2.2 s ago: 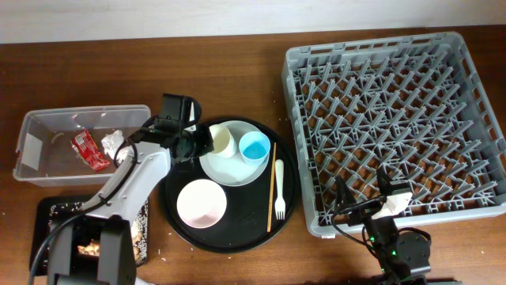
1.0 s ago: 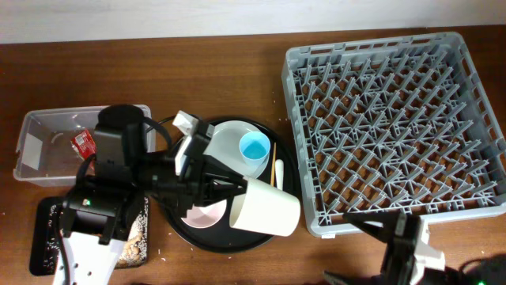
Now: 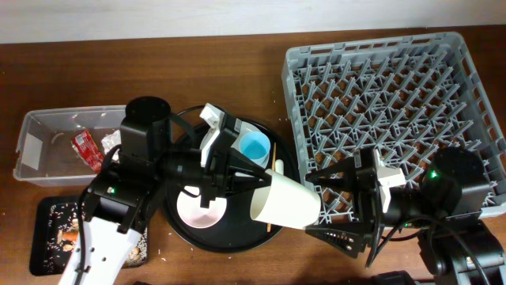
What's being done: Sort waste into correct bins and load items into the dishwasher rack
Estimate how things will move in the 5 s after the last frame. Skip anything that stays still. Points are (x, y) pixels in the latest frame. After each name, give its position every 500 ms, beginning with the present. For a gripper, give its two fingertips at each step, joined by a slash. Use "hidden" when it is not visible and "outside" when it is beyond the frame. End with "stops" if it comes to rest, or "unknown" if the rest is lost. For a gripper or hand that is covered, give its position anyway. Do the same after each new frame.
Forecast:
white cup: (285, 200) (286, 198) (287, 197) (288, 189) (290, 176) (294, 169) (304, 146) (313, 144) (321, 149) (329, 154) (328, 161)
robot's left gripper: (272, 180)/(272, 180) (272, 179)/(272, 179) (274, 179)/(274, 179) (274, 170)/(274, 170) (270, 163)/(271, 171) (267, 165)/(268, 168) (251, 144)/(255, 147) (220, 151)/(225, 152) (220, 155)/(225, 157) stops
robot's right gripper: (309, 228)/(308, 181) (311, 234)/(307, 186) (291, 230)/(283, 187) (297, 212)/(293, 181) (297, 200)/(296, 176) (300, 188)/(302, 165) (302, 164)/(311, 146) (346, 128)/(369, 127) (341, 140)/(362, 139) (327, 156)/(345, 154) (322, 160)/(350, 158)

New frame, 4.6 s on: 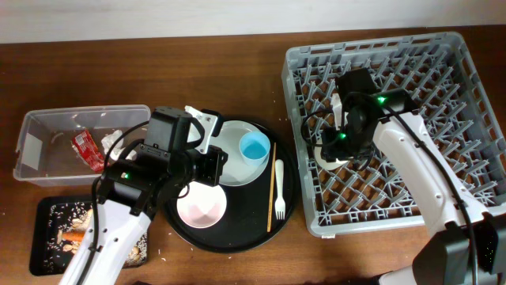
blue cup: (255, 147) (255, 147) (255, 147) (255, 147) (236, 135) (259, 129) (268, 134) (276, 138) (276, 138) (282, 130) (317, 117)
robot's left gripper: (221, 155)/(226, 157) (219, 155)/(227, 157) (220, 138)/(239, 139) (229, 150)/(245, 149) (229, 150)/(229, 150) (243, 123)/(243, 123) (258, 129)/(258, 129) (258, 129)/(258, 129) (262, 127)/(263, 130) (257, 139)/(261, 142) (223, 138)/(234, 139)
robot's right gripper: (326, 156)/(345, 154) (321, 161)/(351, 158) (318, 146)/(357, 144) (319, 148)/(358, 147) (320, 151)/(359, 149) (290, 157)/(295, 143) (290, 151)/(290, 138) (291, 147)/(289, 136) (291, 146)/(289, 135) (290, 141)/(288, 129) (349, 113)/(359, 111)

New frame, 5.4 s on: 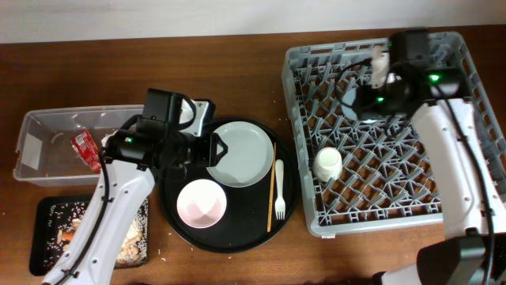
blue cup: (360, 105) (348, 118) (341, 126) stops
pink bowl: (202, 203) (202, 203) (202, 203) (202, 203) (202, 203) (206, 203) (206, 203) (211, 180) (225, 165) (237, 164) (239, 165)
robot's left gripper: (212, 147)/(225, 148) (208, 148)/(223, 149) (201, 150)/(217, 151) (170, 200)/(197, 200) (176, 212)/(195, 208) (181, 211)/(190, 209) (182, 213)/(190, 211) (186, 182)/(186, 182) (200, 163)/(200, 163) (211, 166)/(211, 166) (215, 167)/(215, 167)
robot's right gripper: (357, 107)/(376, 106) (342, 116)/(359, 113) (330, 125)/(363, 121) (319, 133)/(356, 131) (319, 133)/(356, 131) (319, 133)/(356, 132) (319, 133)/(356, 131) (319, 133)/(356, 132) (293, 146)/(318, 144) (256, 165)/(276, 155) (256, 161)/(269, 155)

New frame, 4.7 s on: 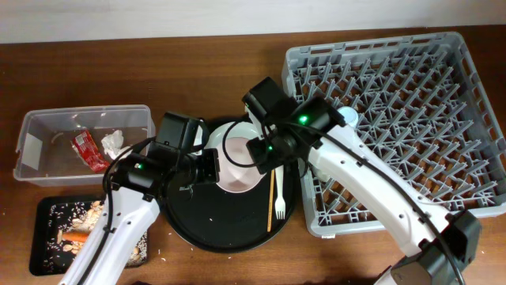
pink bowl: (238, 165) (240, 165) (256, 152) (318, 114) (361, 92) (403, 71) (403, 66) (396, 67) (388, 75) (380, 84) (379, 86)
robot's left gripper: (213, 166)/(213, 166) (215, 167)/(215, 167) (201, 156)/(216, 153) (174, 141)/(215, 138) stops
robot's right gripper: (256, 162)/(273, 154) (260, 157)/(263, 156) (278, 146)/(278, 146) (353, 101)/(353, 101) (421, 42)/(421, 42) (423, 62)/(423, 62) (401, 60)/(402, 60) (408, 54)/(408, 54) (409, 63)/(409, 63) (372, 73)/(382, 62) (360, 65)/(380, 58)

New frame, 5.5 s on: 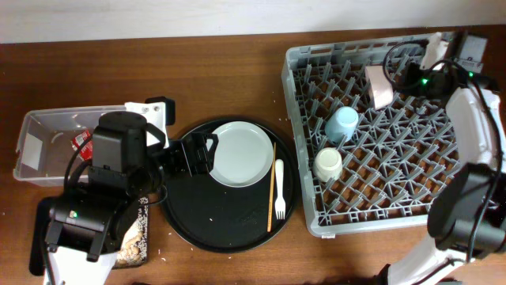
pink bowl: (379, 86) hidden hidden hidden (368, 89) stops
pale grey plate: (238, 154) (238, 154) (238, 154) (238, 154) (239, 154) (239, 154) (239, 154) (240, 152) (242, 147) (260, 143) (336, 141)
robot's right gripper: (398, 79)/(399, 79) (373, 87)/(374, 87) (286, 132)/(304, 126) (256, 157)/(277, 152) (254, 159)/(271, 155) (255, 161)/(272, 157) (257, 151)/(274, 147) (259, 153)/(271, 150) (264, 152)/(264, 152) (300, 126)/(300, 126) (429, 115)/(429, 115)

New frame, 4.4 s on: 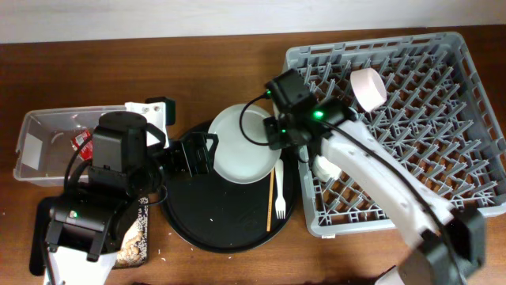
pale grey plate: (244, 143) (321, 141) (397, 139) (392, 142) (382, 147) (373, 151) (373, 151) (390, 149) stops
robot's left gripper: (174, 141)/(215, 138) (174, 141)/(215, 138) (174, 141)/(215, 138) (174, 141)/(215, 138) (174, 141)/(215, 138) (174, 141)/(215, 138) (174, 141)/(215, 138) (174, 141)/(215, 138) (174, 141)/(215, 138) (171, 140)/(213, 136) (121, 144)/(168, 131)
robot's right gripper: (280, 131)/(280, 130) (401, 115)/(401, 115) (434, 118)/(434, 118) (420, 120)/(420, 120) (398, 123)/(426, 114) (381, 122)/(404, 117) (363, 158)/(363, 158) (388, 140)/(398, 141) (295, 149)/(325, 149) (251, 180)/(263, 179) (264, 188)/(275, 188)

